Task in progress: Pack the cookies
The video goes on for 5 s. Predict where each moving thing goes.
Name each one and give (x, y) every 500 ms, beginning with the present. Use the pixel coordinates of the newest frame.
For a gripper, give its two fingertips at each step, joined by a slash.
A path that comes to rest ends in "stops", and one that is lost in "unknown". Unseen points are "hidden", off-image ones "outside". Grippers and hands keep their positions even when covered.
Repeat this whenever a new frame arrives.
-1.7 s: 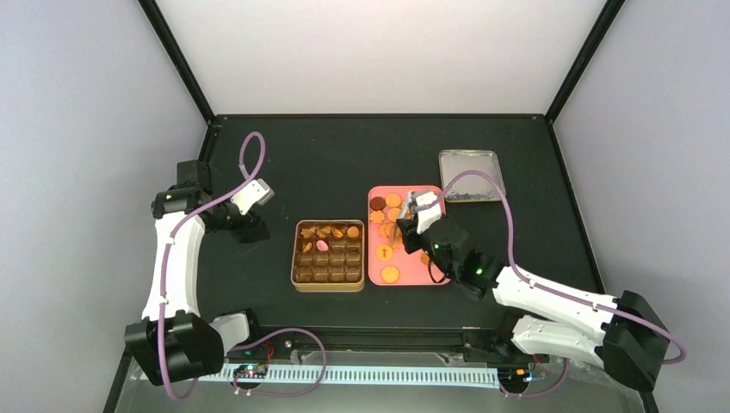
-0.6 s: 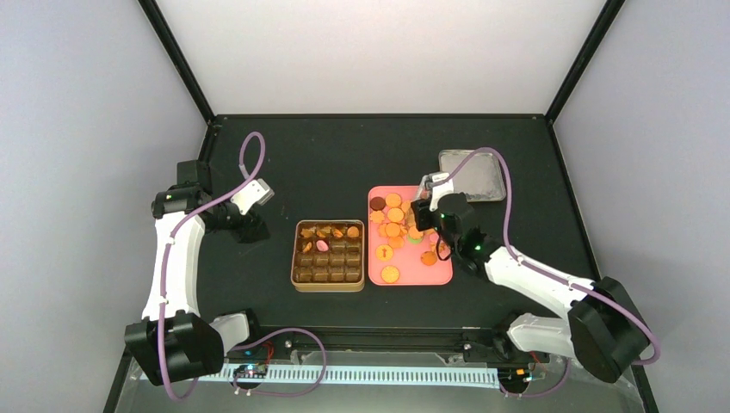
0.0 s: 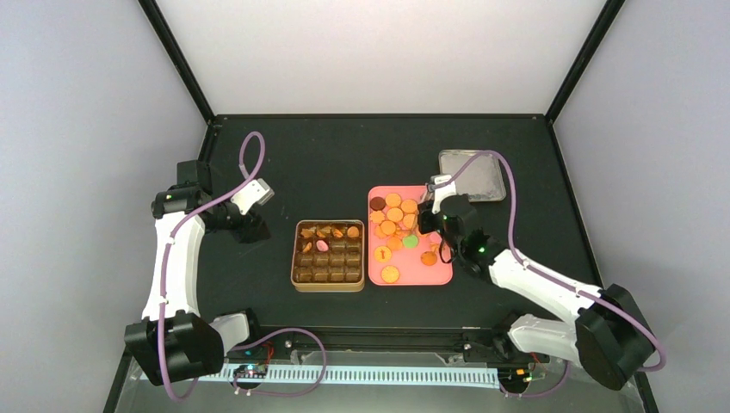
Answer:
white-handled metal tongs: (422, 208) (416, 205) (411, 202) (408, 210) (404, 221) (390, 217) (361, 220) (357, 216) (353, 212) stops
left gripper: (244, 242)/(269, 236) (244, 242)/(269, 236) (244, 242)/(269, 236) (247, 242)/(272, 236) (250, 242)/(275, 235) (285, 247)/(307, 240) (328, 255)/(340, 244) (331, 258)/(340, 247) (332, 261)/(339, 249) stops
right gripper: (417, 206)/(425, 211) (413, 207)/(421, 212) (410, 208)/(418, 213) (409, 212)/(418, 219) (407, 214)/(416, 226) (395, 209)/(402, 221) (369, 210)/(376, 218) (363, 215)/(377, 210) (357, 220)/(379, 202) (347, 225)/(368, 207) (338, 226)/(356, 212)

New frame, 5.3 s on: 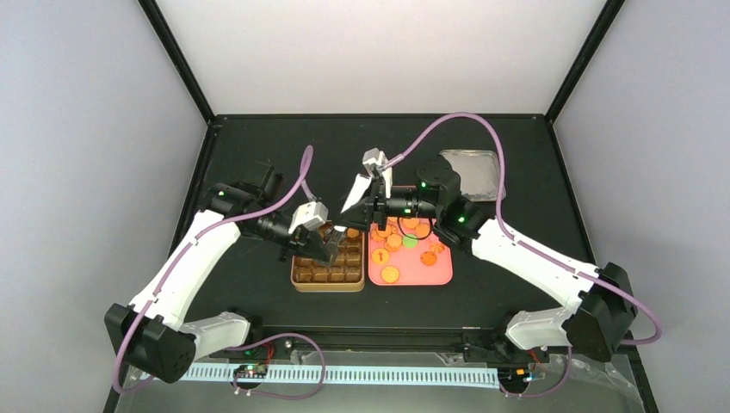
white-handled metal tongs: (349, 213) (349, 216) (374, 214) (394, 213) (401, 215) (396, 220) (395, 221) (393, 218) (363, 218) (338, 221) (335, 222)
orange round cookie: (390, 245) (390, 245) (390, 245) (390, 245) (390, 245) (390, 245) (387, 243) (384, 235) (356, 236) (337, 241) (338, 241)
left gripper: (325, 262)/(332, 253) (321, 262)/(329, 252) (305, 263)/(324, 256) (291, 260)/(316, 255) (279, 249)/(303, 240) (266, 233)/(288, 221) (268, 225)/(288, 214) stops
right gripper: (335, 221)/(352, 209) (339, 220)/(351, 210) (363, 218)/(376, 215) (383, 218)/(396, 220) (391, 220)/(402, 223) (386, 221)/(398, 225) (388, 220)/(400, 224) (389, 215)/(400, 220) (359, 214)/(370, 219) (332, 217)/(345, 223) (329, 219)/(342, 225)

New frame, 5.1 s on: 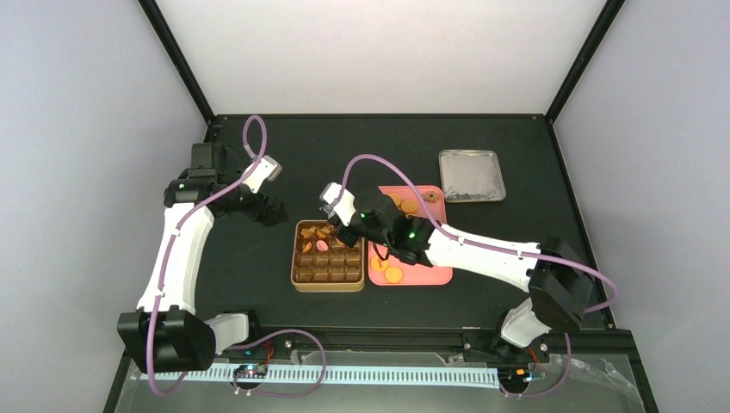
white-handled metal tongs: (334, 222) (333, 225) (359, 216) (392, 217) (396, 220) (394, 221) (394, 221) (368, 214) (362, 216) (381, 210) (399, 215)
orange round cookie: hidden hidden (395, 246) (395, 246) (395, 246) (394, 246) (392, 245) (367, 237) (354, 245) stops
right gripper: (328, 220)/(341, 226) (326, 221)/(341, 227) (352, 213)/(367, 219) (387, 216)/(399, 221) (390, 220)/(402, 224) (387, 221)/(400, 225) (387, 219)/(399, 224) (363, 211)/(375, 217) (355, 214)/(368, 219) (374, 210)/(388, 215) (393, 215)/(406, 219)

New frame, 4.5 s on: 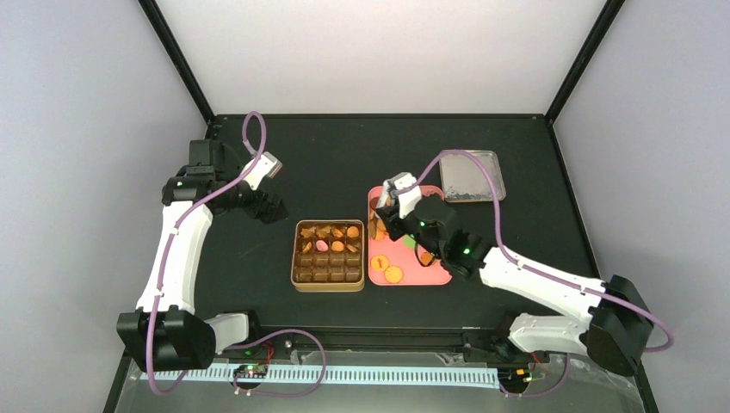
white-handled metal tongs: (382, 210) (401, 215) (412, 218) (416, 219) (418, 219) (424, 214) (417, 215) (412, 220) (408, 224) (369, 229) (318, 236)
green round cookie: (409, 241) (409, 241) (410, 240) (410, 239) (411, 238) (408, 241) (406, 242) (405, 241) (403, 242) (365, 247) (315, 252)
right gripper: (375, 210)/(389, 214) (394, 215)/(407, 219) (407, 218)/(418, 223) (410, 219)/(420, 224) (412, 219)/(423, 223) (417, 214)/(428, 218) (411, 215)/(422, 219) (405, 218)/(417, 223) (401, 221)/(414, 226) (362, 228)/(374, 231) (310, 237)/(322, 238)

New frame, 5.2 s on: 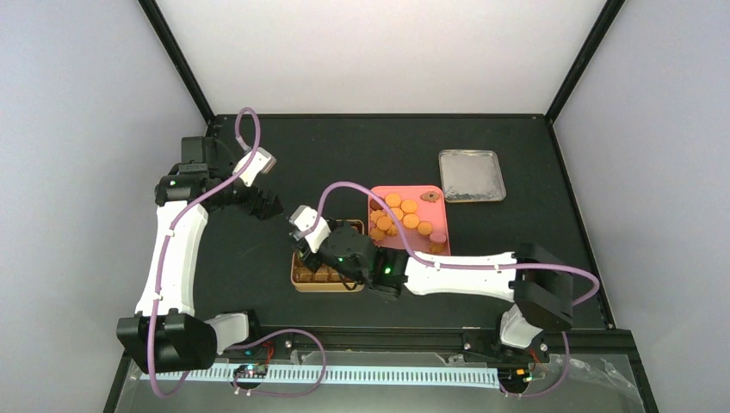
white-handled metal tongs: (300, 241) (296, 241) (296, 240) (300, 235) (299, 232) (299, 229) (297, 229) (296, 229) (329, 222) (369, 224) (390, 221)
left gripper: (263, 219)/(283, 210) (263, 219)/(283, 210) (263, 219)/(283, 210) (262, 220)/(282, 211) (262, 221)/(281, 212) (261, 221)/(281, 212) (261, 221)/(281, 212) (261, 222)/(281, 213) (265, 241)/(286, 234) (281, 264)/(301, 257) (286, 258)/(307, 251)
right gripper: (293, 238)/(306, 240) (289, 239)/(302, 240) (288, 238)/(302, 239) (293, 233)/(307, 233) (292, 229)/(306, 229) (291, 226)/(306, 226) (289, 227)/(305, 226) (288, 227)/(304, 226) (319, 221)/(336, 222) (359, 220)/(376, 223) (381, 214)/(397, 219)

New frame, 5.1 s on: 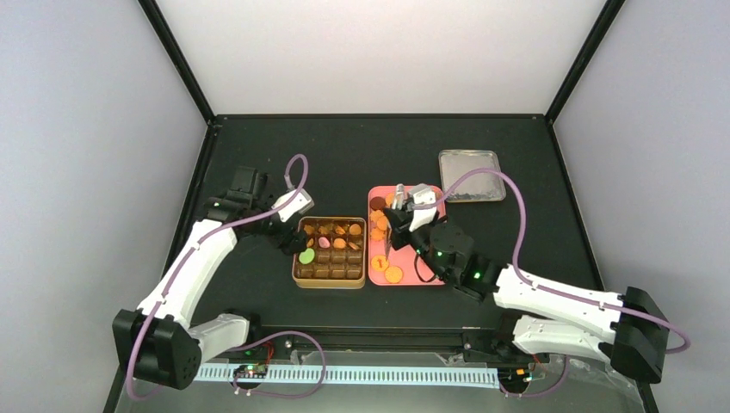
white-handled metal tongs: (394, 220) (384, 217) (343, 212) (329, 214) (324, 214) (325, 213) (327, 211) (327, 207) (326, 206) (321, 205) (305, 205)
left gripper: (286, 254)/(307, 246) (287, 256)/(314, 250) (311, 261)/(321, 240) (324, 267)/(325, 245) (320, 267)/(322, 252) (320, 262)/(323, 254) (320, 260)/(323, 253) (319, 258)/(323, 251) (319, 258)/(323, 251) (318, 260)/(321, 253) (315, 263)/(317, 257)
right gripper: (386, 212)/(401, 217) (374, 209)/(391, 213) (330, 209)/(346, 206) (314, 213)/(329, 206) (309, 213)/(325, 205) (319, 220)/(331, 206) (336, 233)/(340, 209) (333, 231)/(336, 210) (328, 224)/(334, 206) (324, 220)/(329, 203) (316, 220)/(319, 203)

